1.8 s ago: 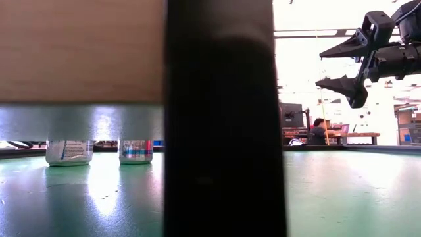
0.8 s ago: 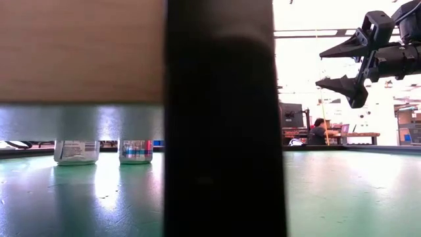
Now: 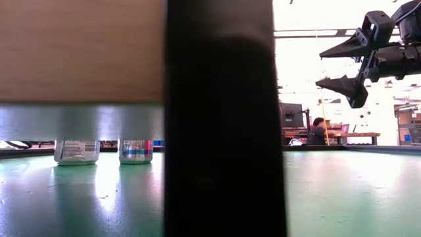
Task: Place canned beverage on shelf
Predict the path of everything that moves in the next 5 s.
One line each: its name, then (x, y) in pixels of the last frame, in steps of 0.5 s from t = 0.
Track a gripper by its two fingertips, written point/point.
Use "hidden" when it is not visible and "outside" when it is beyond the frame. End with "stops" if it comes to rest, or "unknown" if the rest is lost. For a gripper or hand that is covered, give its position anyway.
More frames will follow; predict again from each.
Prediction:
white and silver beverage can: (78, 126) (78, 126) (78, 125) (79, 126) (78, 125) (77, 125) (77, 125) (76, 126) (76, 118) (75, 111) (69, 109)
robot's left gripper: (99, 81)/(109, 78) (104, 86)/(110, 85) (108, 91)/(110, 92) (107, 92)/(109, 91) (106, 81)/(110, 77) (104, 82)/(106, 79) (107, 90)/(104, 89) (107, 106)/(104, 104) (102, 102)/(113, 100) (86, 90)/(113, 91) (76, 91)/(106, 93)

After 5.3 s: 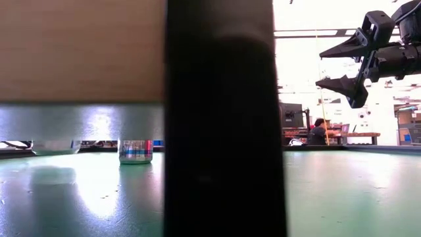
robot's left gripper: (68, 93)/(99, 97) (45, 63)/(82, 66) outside outside outside outside outside outside outside outside outside

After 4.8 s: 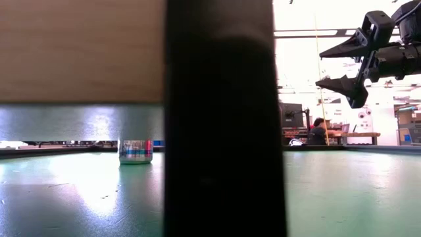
silver, blue and red beverage can: (136, 133) (136, 133) (136, 133) (136, 133) (136, 133) (136, 133) (136, 133) (137, 133) hidden hidden (142, 112)
robot's left gripper: outside outside (84, 14)/outside (124, 66)/(153, 62) (139, 78)/(167, 76) (139, 88)/(177, 85) (139, 110)/(178, 109) (145, 111)/(168, 111) (150, 102)/(170, 100) (160, 92)/(170, 88) (164, 92)/(161, 86)

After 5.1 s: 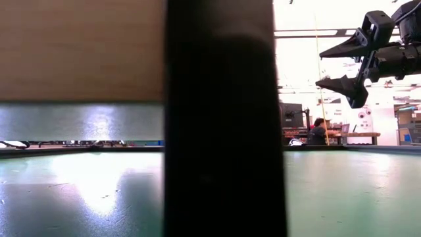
silver, blue and red beverage can: (142, 112) (144, 121) (147, 128) (145, 133) (145, 133) (145, 133) (145, 133) (145, 133) (143, 132) (139, 132) (136, 126)
robot's left gripper: (168, 93)/(165, 87) (172, 99)/(169, 93) (175, 106)/(171, 100) (173, 108)/(171, 102) (170, 106)/(176, 94) (162, 89)/(193, 73) (138, 94)/(185, 85) (133, 102)/(182, 97) (134, 106)/(175, 104) (140, 106)/(166, 104) (140, 103)/(162, 99)

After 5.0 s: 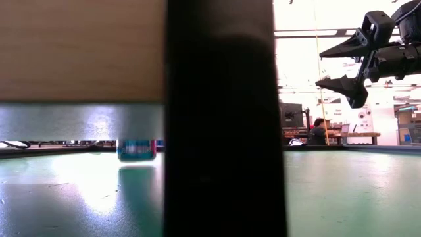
robot's left gripper: (140, 103)/(162, 99) (102, 76)/(123, 72) (26, 40)/(50, 33) outside outside outside outside outside outside outside outside

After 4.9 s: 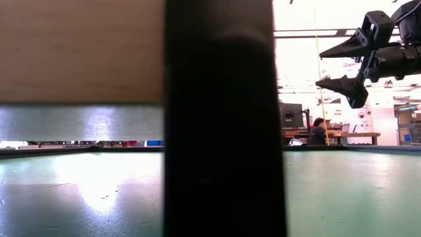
robot's left gripper: outside outside outside outside outside outside outside outside outside outside (75, 59)/(107, 47)

